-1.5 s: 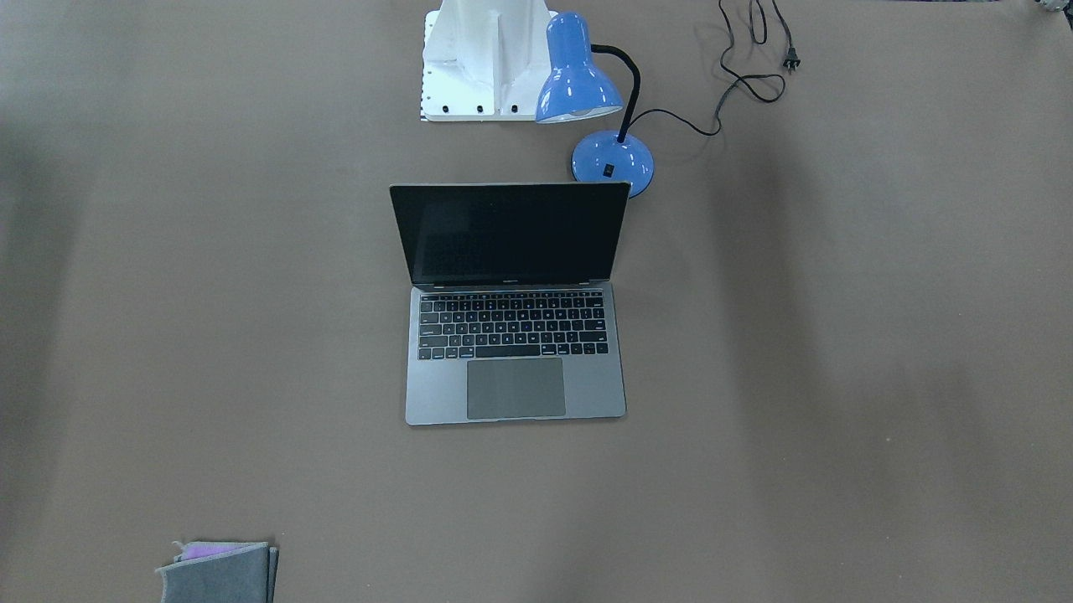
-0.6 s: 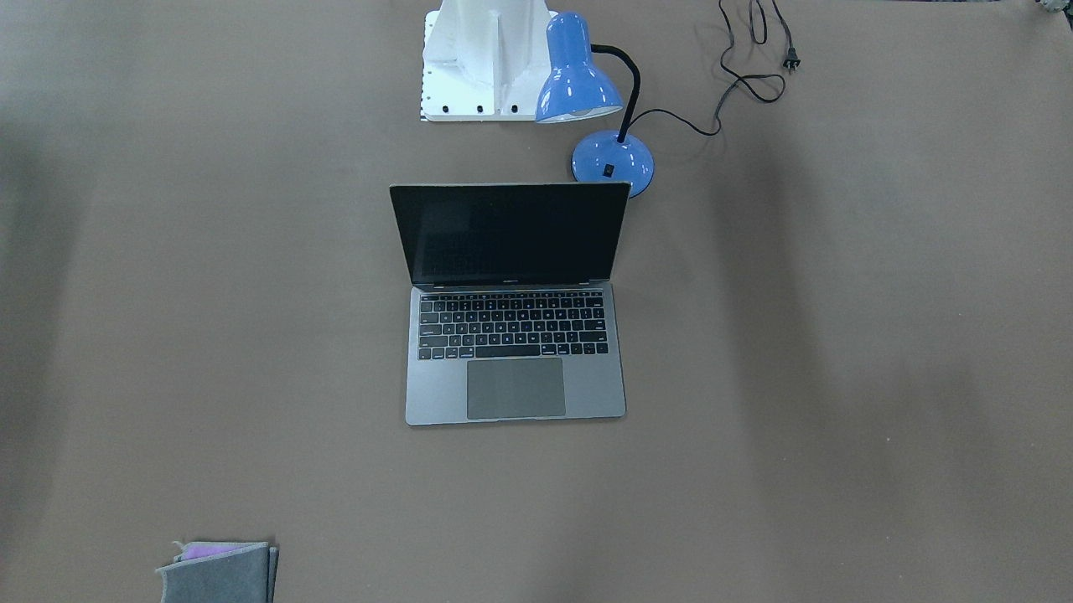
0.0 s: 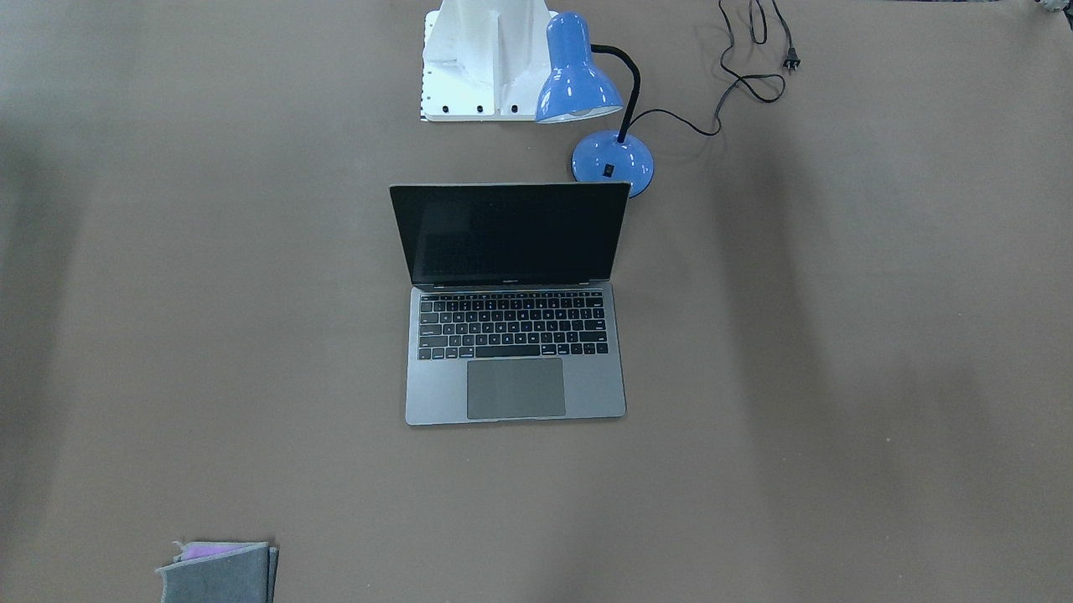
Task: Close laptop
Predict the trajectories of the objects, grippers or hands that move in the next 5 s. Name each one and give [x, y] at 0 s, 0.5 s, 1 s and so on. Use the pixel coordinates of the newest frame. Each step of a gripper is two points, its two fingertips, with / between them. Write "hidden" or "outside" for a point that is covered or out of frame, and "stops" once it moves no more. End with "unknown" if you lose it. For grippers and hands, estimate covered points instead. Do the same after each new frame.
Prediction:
robot's left gripper: outside outside outside outside outside outside outside outside/[1069, 295] [944, 307]/[886, 302] [795, 229]/[761, 221] [693, 182]/[693, 182]
robot's right gripper: outside outside outside outside outside outside outside outside [136, 264]/[68, 282] [261, 204]/[204, 219] [310, 153]/[307, 154]

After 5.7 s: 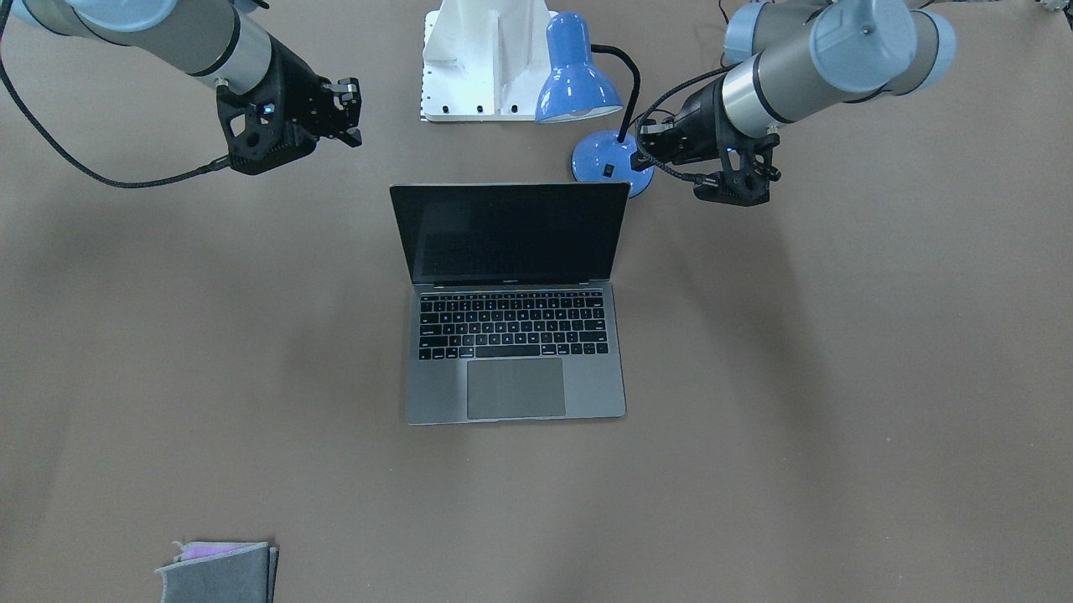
grey laptop: [513, 305] [513, 305] [513, 305] [513, 305] [513, 314] [513, 323] [513, 332] [514, 343] [515, 350] stops
robot's left gripper: [632, 165]/[632, 165] [625, 164]/[625, 164] [616, 163]/[616, 163] [599, 162]/[599, 162] [586, 170]/[586, 170] [585, 201]/[585, 201] [587, 237]/[587, 237] [585, 274]/[585, 274] [587, 316]/[587, 316] [586, 332]/[586, 332] [587, 361]/[587, 361]
robot's right gripper: [360, 140]/[360, 140] [381, 148]/[381, 148] [405, 165]/[405, 165] [407, 175]/[407, 175] [410, 187]/[410, 187] [412, 211]/[412, 211] [415, 238]/[415, 238] [422, 280]/[422, 280] [441, 335]/[441, 335] [450, 381]/[450, 381] [454, 388]/[454, 388]

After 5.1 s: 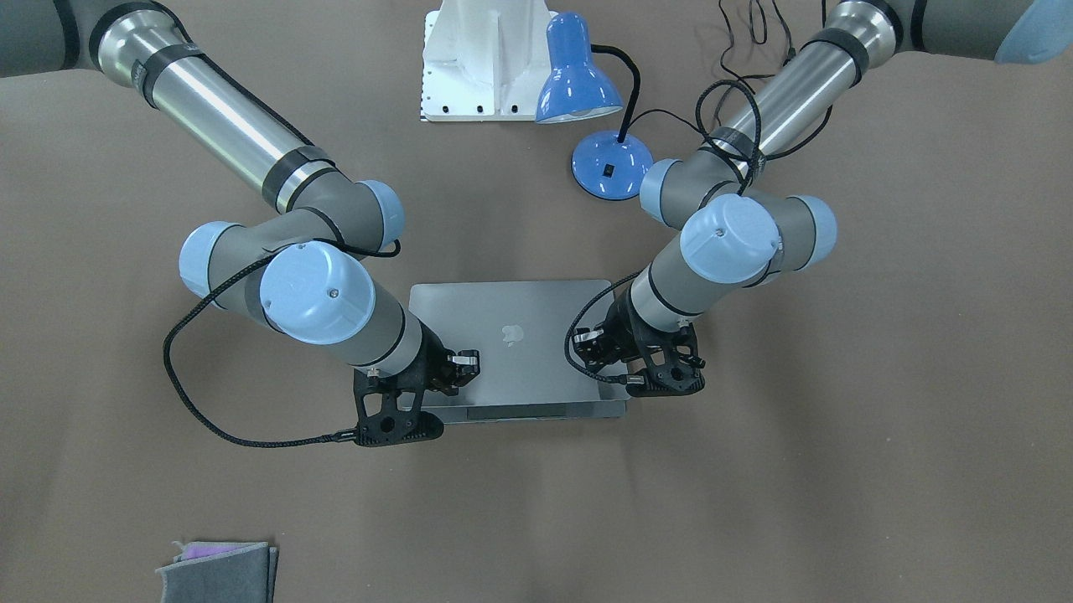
robot's left gripper: [588, 367]/[588, 367] [583, 375]/[583, 375] [578, 375]/[578, 375] [715, 346]/[669, 347] [1007, 323]/[929, 328] outside outside outside stops
robot's right gripper: [455, 388]/[455, 388] [457, 390]/[457, 390] [453, 398]/[453, 398] [367, 404]/[343, 405] [101, 429]/[24, 434] outside outside outside stops

